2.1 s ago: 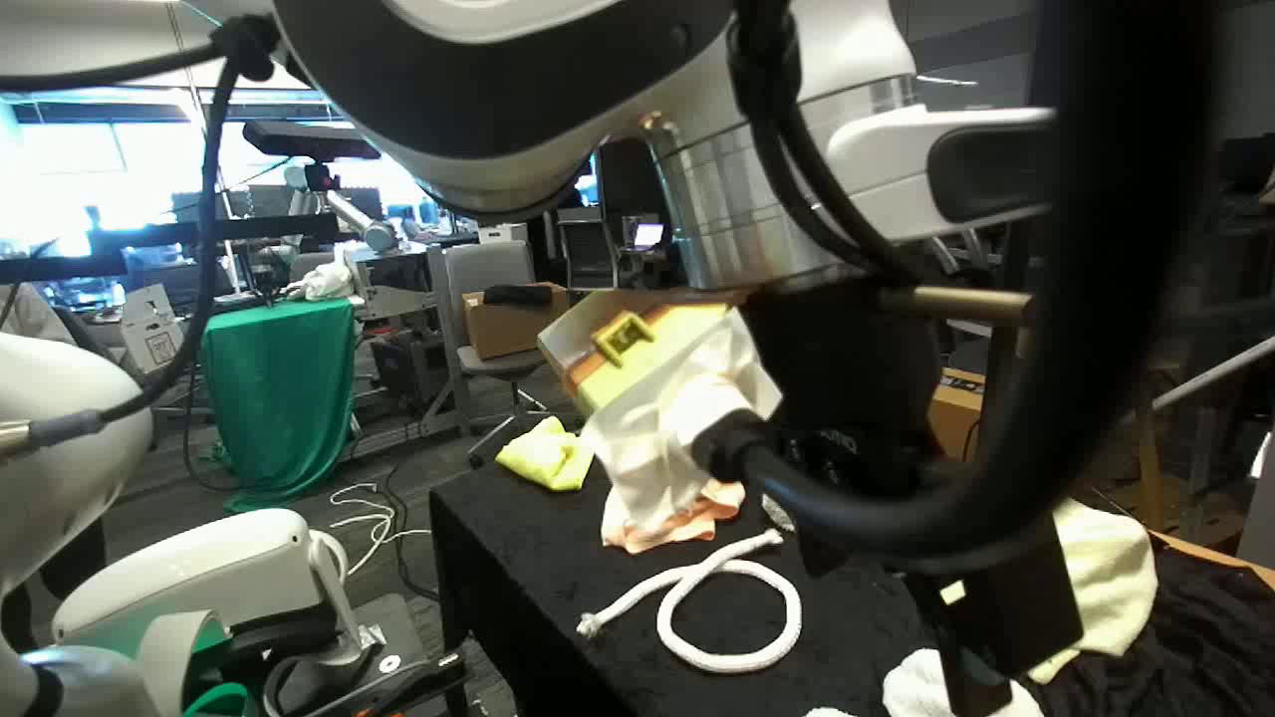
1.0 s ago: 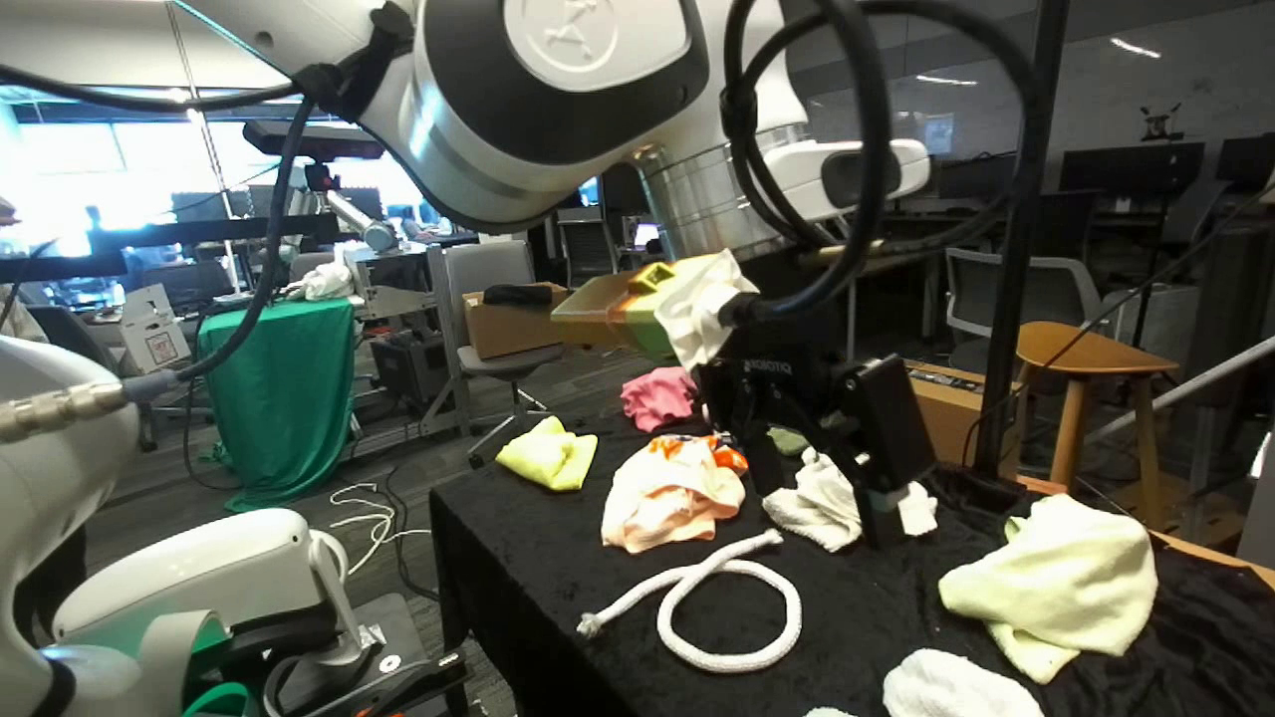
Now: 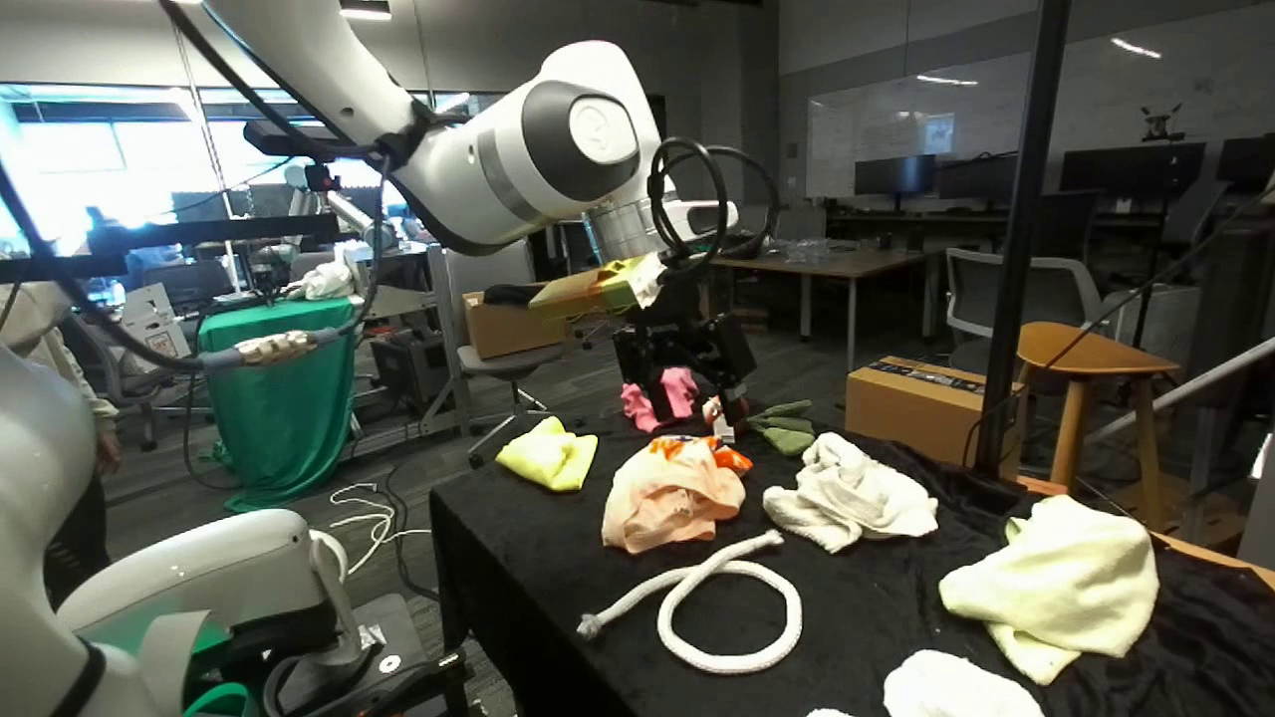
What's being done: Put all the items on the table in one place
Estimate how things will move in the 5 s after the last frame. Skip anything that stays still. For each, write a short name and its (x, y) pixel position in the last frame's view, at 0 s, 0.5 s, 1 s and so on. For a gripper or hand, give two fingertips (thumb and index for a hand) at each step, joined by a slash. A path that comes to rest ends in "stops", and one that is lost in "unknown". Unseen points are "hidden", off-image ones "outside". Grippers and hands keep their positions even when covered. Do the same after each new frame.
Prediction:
human hand on the left: outside (155, 247)/(169, 251) (203, 245)/(219, 249) (222, 245)/(233, 252) (238, 246)/(252, 255) (242, 253)/(254, 260) (250, 269)/(259, 275) outside outside outside outside
human hand on the right: (102, 450)/(108, 464) (117, 449)/(127, 463) (137, 434)/(147, 448) (153, 429)/(161, 443) (170, 420)/(180, 434) (174, 411)/(181, 425) outside outside outside outside outside
gripper: (737, 420)/(670, 418) (720, 388)/(658, 400) (673, 364)/(618, 380) (655, 341)/(606, 356) (657, 329)/(612, 345) (650, 324)/(608, 339) (649, 334)/(609, 349) (657, 350)/(619, 364) (670, 359)/(632, 371) (689, 373)/(653, 380) (683, 376)/(648, 382)

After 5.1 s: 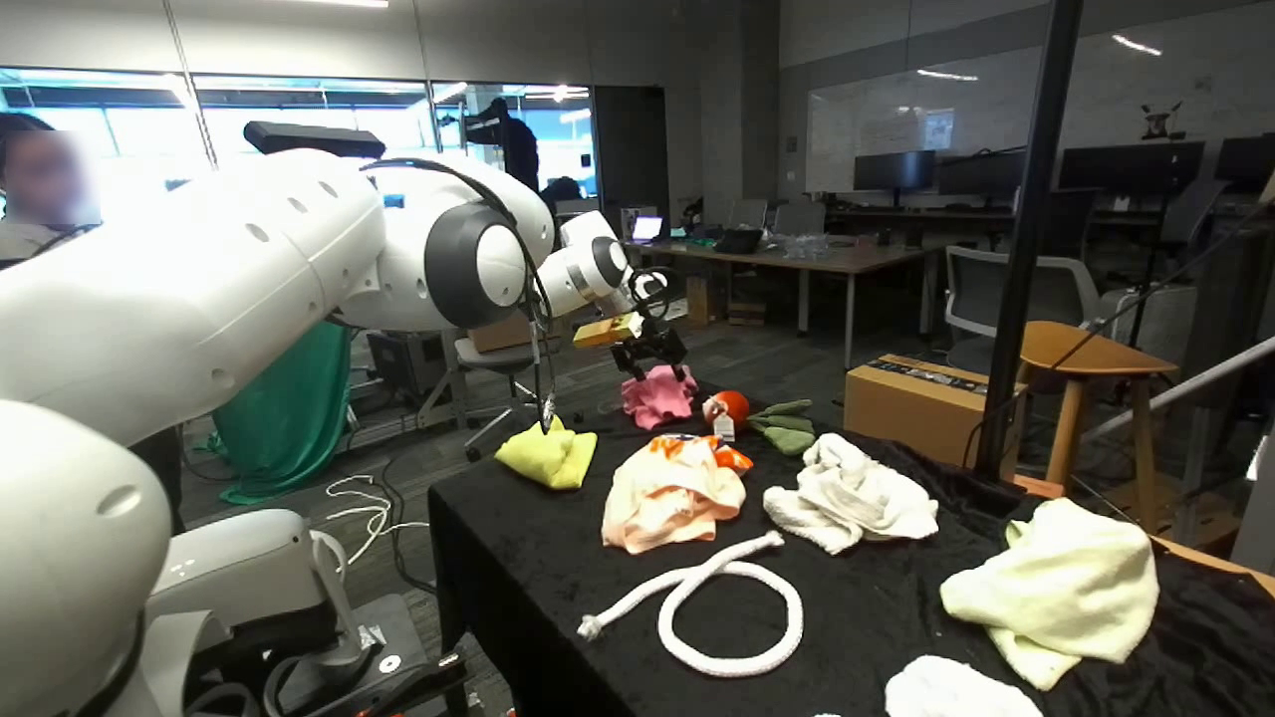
pink cloth: (659, 396) (658, 396) (659, 400) (659, 398) (665, 388) (674, 378) (681, 374) (695, 390) (684, 420) (675, 439) (682, 498)
gripper: (682, 377)/(648, 383) (682, 384)/(647, 390) (673, 402)/(653, 404) (658, 392)/(655, 392) (660, 379)/(656, 379) (672, 346)/(668, 346) (679, 332)/(675, 333) (693, 353)/(688, 352) (675, 396)/(671, 395) (640, 428)/(637, 426) (644, 443)/(632, 434)

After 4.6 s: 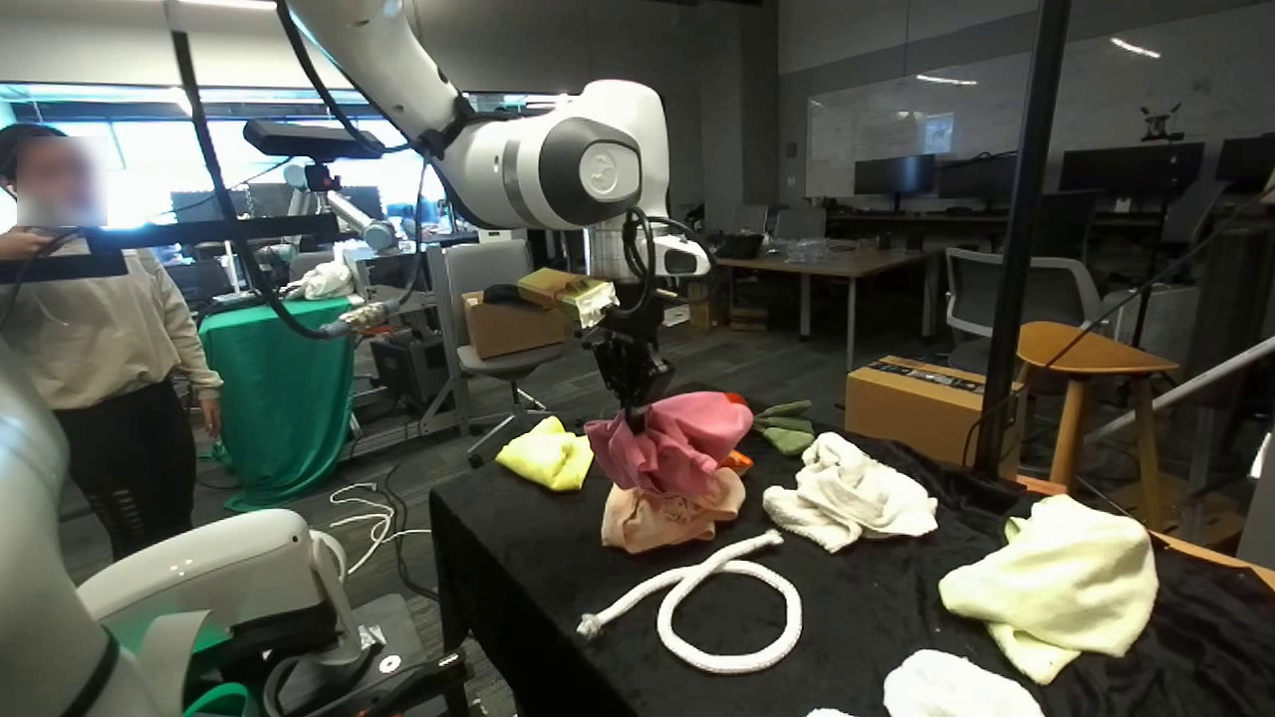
pink cloth: (673, 442) (683, 508) stops
human hand on the left: (32, 229)/(58, 239) (52, 231)/(84, 243) outside (187, 279)/(221, 283) (214, 294)/(246, 298) (200, 318)/(235, 328) outside outside outside outside outside
human hand on the right: (205, 426)/(215, 442) (205, 424)/(215, 440) (205, 428)/(215, 442) (234, 419)/(242, 435) (266, 413)/(274, 429) (263, 422)/(271, 436) stops
gripper: (636, 431)/(633, 429) (649, 444)/(633, 432) (705, 425)/(665, 403) (807, 390)/(756, 373) (869, 380)/(818, 363) (891, 398)/(841, 380) (896, 445)/(842, 421) (912, 492)/(855, 464) (913, 482)/(855, 455) (869, 461)/(813, 433) (863, 470)/(809, 440)

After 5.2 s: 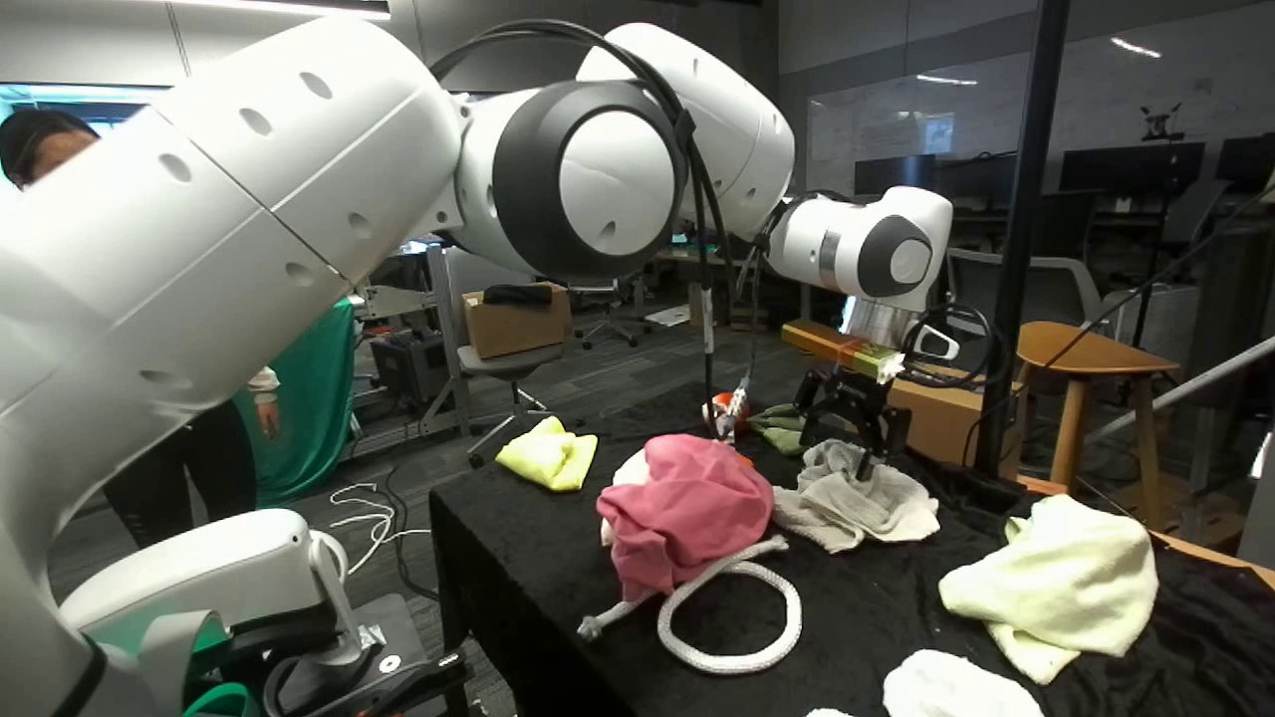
off-white towel: (851, 498) (851, 498) (851, 496) (840, 458) (828, 414) (768, 388) (732, 411) (725, 435) (713, 450) stops
human hand on the left: outside outside outside outside outside (139, 251)/(163, 257) outside outside (167, 273)/(199, 279) (214, 279)/(251, 287) (252, 297)/(285, 305)
gripper: (863, 479)/(809, 448) (858, 483)/(821, 460) (851, 472)/(843, 467) (867, 424)/(860, 421) (846, 351)/(838, 348) (768, 321)/(760, 317) (715, 359)/(708, 355) (707, 406)/(699, 399) (745, 422)/(700, 393) (804, 378)/(740, 358) (794, 362)/(743, 353)

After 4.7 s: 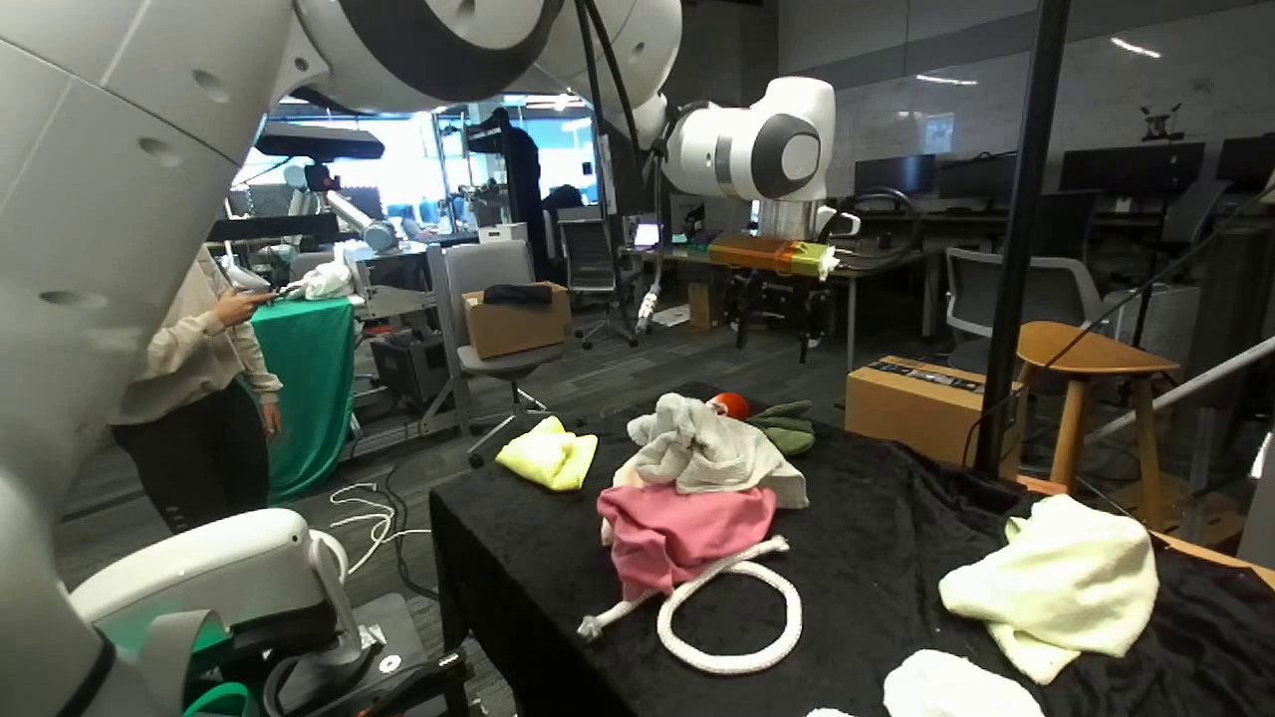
red plush radish with green leaves: (757, 420) (757, 420) (757, 420) (757, 420) (758, 420) (759, 420) (763, 422) (767, 424) (773, 420) (799, 413) (818, 425)
human hand on the left: (237, 289)/(273, 297) (264, 305)/(296, 313) outside outside outside outside outside outside outside outside outside
gripper: (804, 361)/(746, 348) (781, 372)/(735, 364) (771, 393)/(732, 385) (755, 401)/(713, 389) (742, 408)/(700, 394) (756, 419)/(713, 408) (770, 416)/(736, 409) (756, 418)/(744, 416) (760, 401)/(751, 400) (795, 385)/(785, 383) (817, 408)/(807, 406)

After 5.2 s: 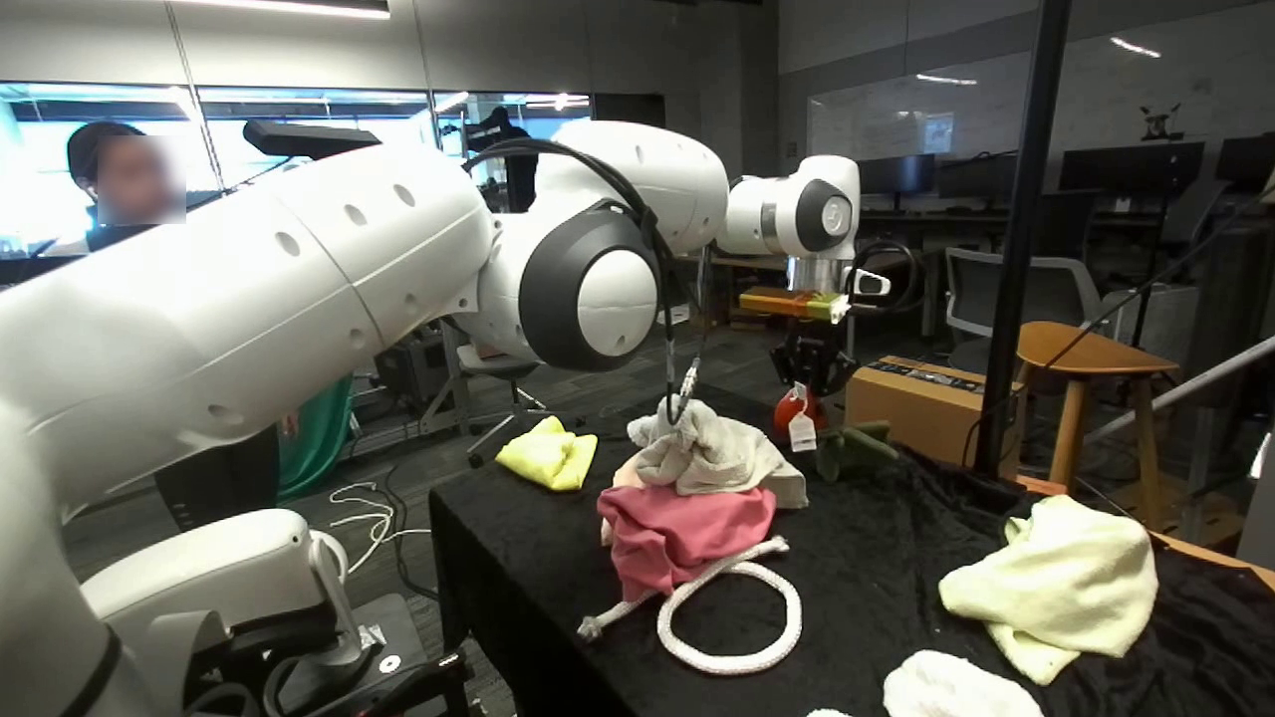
red plush radish with green leaves: (823, 432) (825, 456) (821, 484) stops
large pale yellow cloth: (1056, 586) (1056, 586) (1056, 586) (1056, 586) (1056, 586) (1056, 586) (1056, 586) (1068, 592) (1094, 606) (1102, 614) (1090, 615)
human hand on the right: (283, 426)/(291, 438) (283, 426)/(291, 438) (283, 426)/(291, 438) (283, 426)/(291, 438) (284, 425)/(292, 438) (277, 431)/(285, 445) (258, 441)/(267, 456) (242, 445)/(253, 460) (232, 446)/(244, 460) stops
gripper: (816, 418)/(805, 415) (809, 442)/(799, 438) (794, 485)/(784, 480) (802, 492)/(781, 479) (840, 462)/(794, 438) (892, 440)/(848, 414) (985, 496)/(935, 458) (1167, 628)/(1084, 566) outside/(1192, 603) (1229, 631)/(1125, 560) (1182, 618)/(1087, 550)

